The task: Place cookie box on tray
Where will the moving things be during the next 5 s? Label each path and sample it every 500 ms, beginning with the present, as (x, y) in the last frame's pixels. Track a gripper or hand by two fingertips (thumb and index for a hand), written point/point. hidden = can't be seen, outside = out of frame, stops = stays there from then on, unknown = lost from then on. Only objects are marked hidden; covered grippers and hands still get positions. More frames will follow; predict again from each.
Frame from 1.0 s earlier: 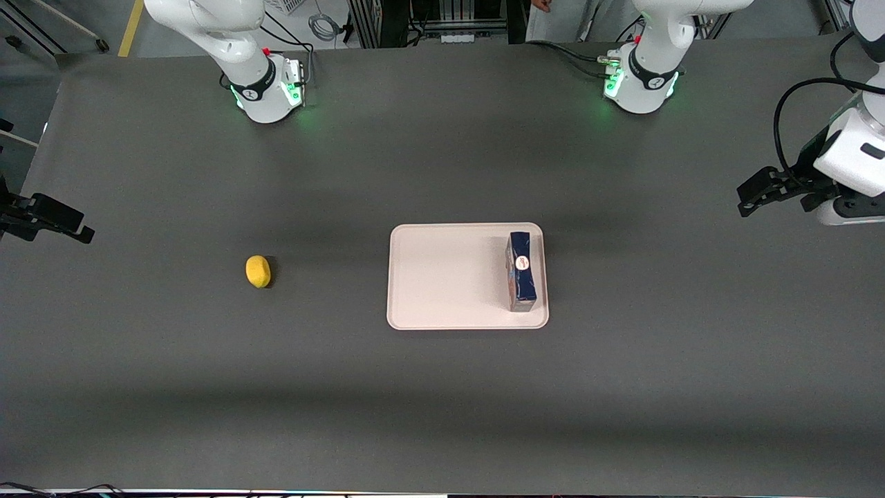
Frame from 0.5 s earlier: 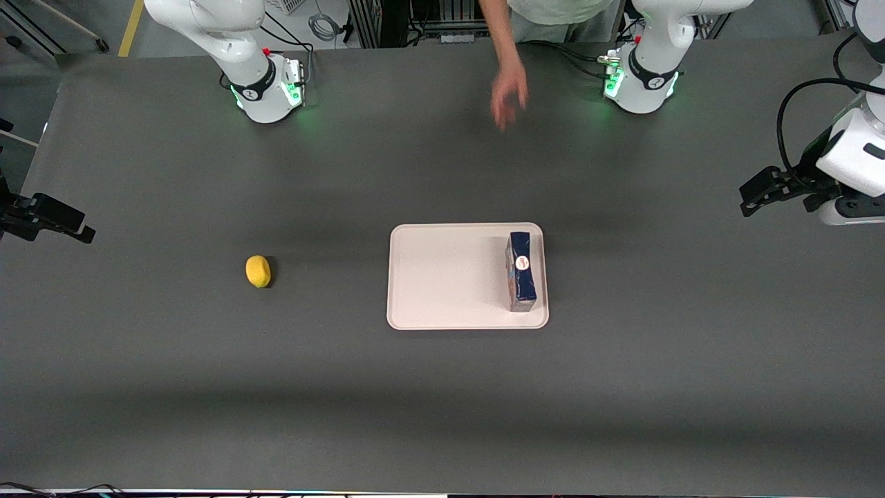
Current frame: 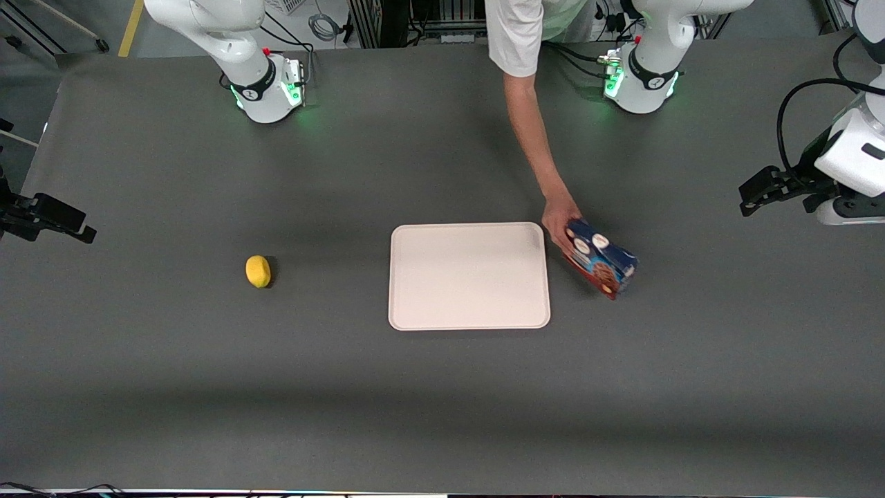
right gripper: (740, 190)/(743, 212) (738, 190)/(741, 213) (738, 191)/(741, 213) (738, 191)/(741, 213) (738, 191)/(741, 213) (738, 191)/(741, 213) (738, 191)/(741, 213) (738, 189)/(740, 212) (737, 188)/(740, 211) (722, 202)/(725, 216) (686, 223)/(694, 232)
human hand: (586, 230)/(579, 260) (596, 238)/(581, 264) (525, 82)/(520, 94) (542, 12)/(535, 21) outside outside outside outside outside outside outside

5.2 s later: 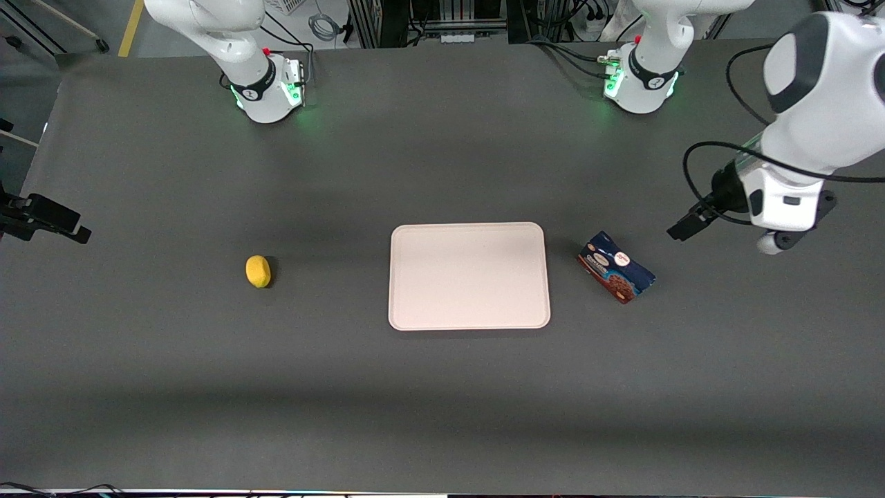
blue cookie box: (615, 267) (615, 267) (615, 267) (615, 267) (615, 267) (614, 268) (615, 274) (640, 262) (674, 229) (624, 220) (554, 245)
right gripper: (669, 231)/(680, 239) (617, 249)/(626, 256) (613, 257)/(612, 267) (619, 259)/(608, 271) (621, 260)/(608, 273) (621, 261)/(608, 273) (625, 266)/(611, 276) (649, 253)/(633, 262) (681, 218)/(662, 227) (630, 210)/(608, 214) (563, 238)/(542, 240)

